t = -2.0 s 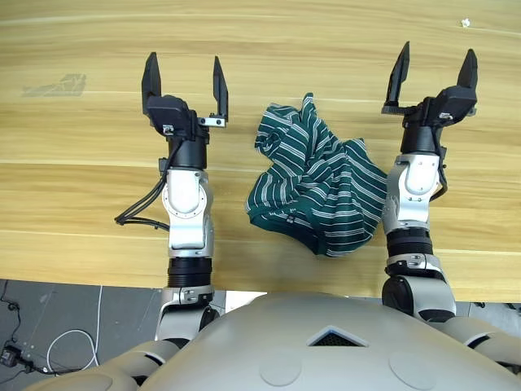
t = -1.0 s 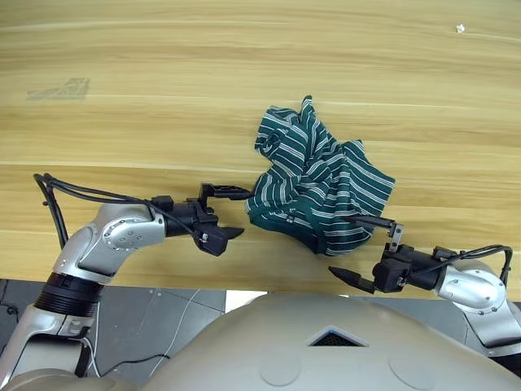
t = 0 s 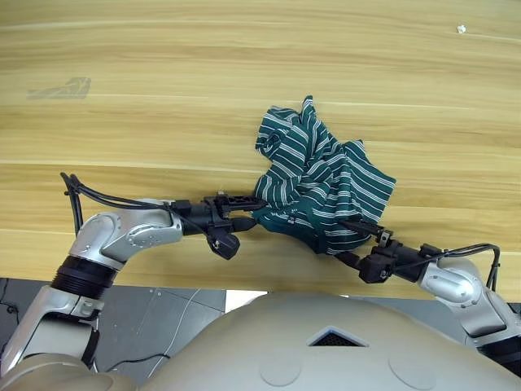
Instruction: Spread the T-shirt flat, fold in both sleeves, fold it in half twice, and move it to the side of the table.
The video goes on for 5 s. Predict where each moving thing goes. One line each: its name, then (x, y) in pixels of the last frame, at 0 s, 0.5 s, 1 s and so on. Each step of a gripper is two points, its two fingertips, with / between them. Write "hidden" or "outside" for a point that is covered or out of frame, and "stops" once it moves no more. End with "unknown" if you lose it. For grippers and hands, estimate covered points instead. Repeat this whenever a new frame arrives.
green striped T-shirt: (317, 182) (318, 180) (314, 162) (307, 61) (305, 0) (305, 20) (308, 119) (297, 190) (302, 198) stops
left gripper: (268, 204)/(257, 222) (268, 210)/(265, 214) (264, 187)/(263, 193) outside outside outside (215, 150)/(213, 156) (234, 252)/(229, 264) (245, 191)/(240, 224) (270, 40)/(275, 101) (269, 34)/(274, 95)
right gripper: (338, 222)/(333, 254) (332, 235)/(334, 244) (348, 193)/(350, 202) outside outside outside (394, 120)/(399, 130) (367, 240)/(371, 250) (365, 201)/(364, 223) (349, 62)/(338, 105) (331, 54)/(326, 94)

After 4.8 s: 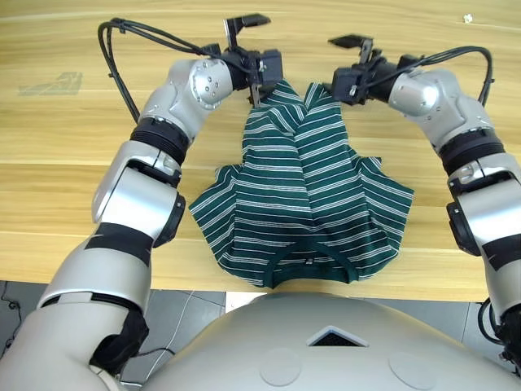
green striped T-shirt: (302, 198) (304, 195) (310, 188) (310, 188) (310, 188) (313, 189) (315, 189) (321, 188) (321, 187) (317, 185) (316, 182)
left gripper: (271, 20)/(277, 84) (266, 56)/(269, 112) (239, 66)/(243, 122) (236, 0)/(246, 47) (269, 50)/(271, 108) (266, 64)/(269, 121) (263, 78)/(268, 135) (286, 51)/(290, 111) (286, 50)/(290, 109) (272, 60)/(278, 117) (268, 55)/(275, 110)
right gripper: (328, 41)/(322, 84) (335, 73)/(331, 108) (366, 81)/(359, 118) (407, 7)/(383, 53) (363, 63)/(353, 100) (374, 64)/(362, 102) (384, 66)/(371, 104) (397, 65)/(381, 103) (404, 65)/(385, 100) (419, 44)/(392, 78) (440, 8)/(405, 42)

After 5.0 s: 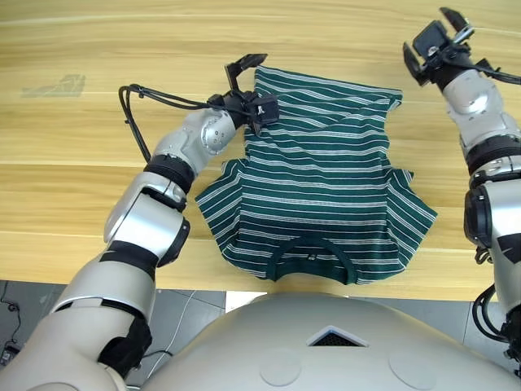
green striped T-shirt: (316, 182) (310, 177) (304, 172) (303, 172) (307, 175) (310, 178) (310, 178) (310, 178) (310, 178) (313, 178) (317, 178)
left gripper: (268, 55)/(275, 110) (256, 42)/(269, 99) (243, 30)/(262, 88) (221, 67)/(246, 108) (192, 138)/(224, 147) (169, 192)/(204, 177) (178, 189)/(197, 180) (187, 187)/(193, 185) (188, 180)/(193, 178) (217, 182)/(222, 182) (261, 207)/(266, 208)
right gripper: (440, 8)/(405, 42) (414, 57)/(389, 92) (387, 106)/(373, 141) (401, 94)/(379, 127) (440, 42)/(399, 69) (470, 0)/(415, 24) (464, 0)/(413, 28) (459, 0)/(410, 31) (451, 0)/(405, 36) (445, 0)/(401, 37) (444, 2)/(401, 41)

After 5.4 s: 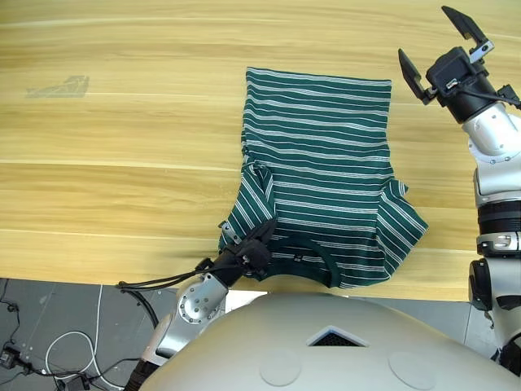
left gripper: (273, 218)/(278, 219) (270, 220)/(278, 225) (267, 221)/(278, 231) (124, 121)/(145, 125) (114, 128)/(133, 131) (115, 128)/(134, 131) (124, 128)/(143, 131) (140, 134)/(158, 137) (155, 140)/(173, 144) (180, 145)/(194, 155) (202, 181)/(209, 192)
right gripper: (442, 7)/(400, 48) (444, 19)/(402, 57) (446, 31)/(405, 67) (439, 170)/(424, 191) (424, 214)/(416, 231) (420, 224)/(418, 229) (413, 212)/(409, 216) (388, 217)/(384, 222) (365, 222)/(361, 227) (382, 187)/(372, 214) (395, 195)/(390, 229)

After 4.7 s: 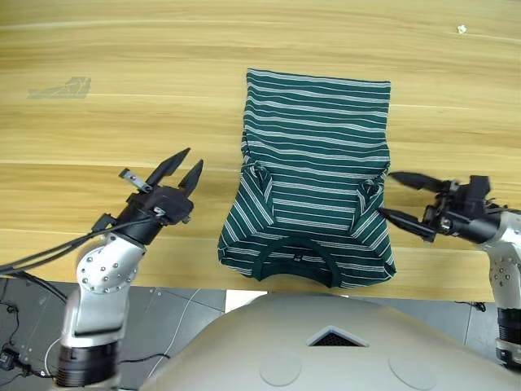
green striped T-shirt: (312, 180) (312, 180) (312, 180) (311, 182) (306, 187) (301, 192) (297, 184) (295, 154) (292, 125) (293, 114) (294, 114)
left gripper: (190, 147)/(203, 159) (210, 204)/(212, 213) (227, 236)/(222, 245) (230, 235)/(224, 246) (220, 242)/(216, 250) (210, 249)/(207, 255) (205, 226)/(204, 230) (208, 157)/(210, 161) (212, 88)/(215, 92) (191, 59)/(217, 69) (138, 34)/(195, 51)
right gripper: (388, 173)/(376, 209) (400, 210)/(400, 241) (398, 238)/(405, 266) (386, 247)/(391, 272) (390, 248)/(392, 267) (393, 249)/(392, 261) (393, 225)/(390, 232) (389, 162)/(385, 168) (384, 99)/(381, 105) (401, 70)/(379, 83) (404, 46)/(366, 77)

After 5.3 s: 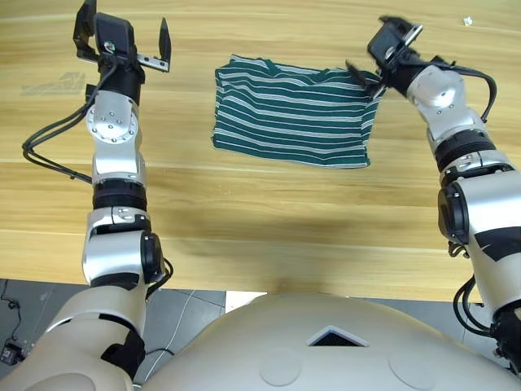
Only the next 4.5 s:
green striped T-shirt: (294, 114) (339, 110) (342, 150) (315, 181) stops
left gripper: (91, 0)/(164, 17) (101, 0)/(183, 22) (163, 44)/(231, 84) (204, 96)/(256, 142) (206, 149)/(236, 196) (243, 205)/(249, 246) (258, 209)/(263, 248) (263, 217)/(264, 248) (261, 233)/(260, 246) (260, 234)/(259, 239)
right gripper: (380, 18)/(346, 61) (405, 42)/(386, 98) (374, 127)/(374, 178) (343, 164)/(344, 219) (366, 173)/(364, 231) (354, 216)/(366, 259) (345, 212)/(357, 251) (339, 225)/(351, 264) (338, 227)/(350, 262) (339, 237)/(350, 255)

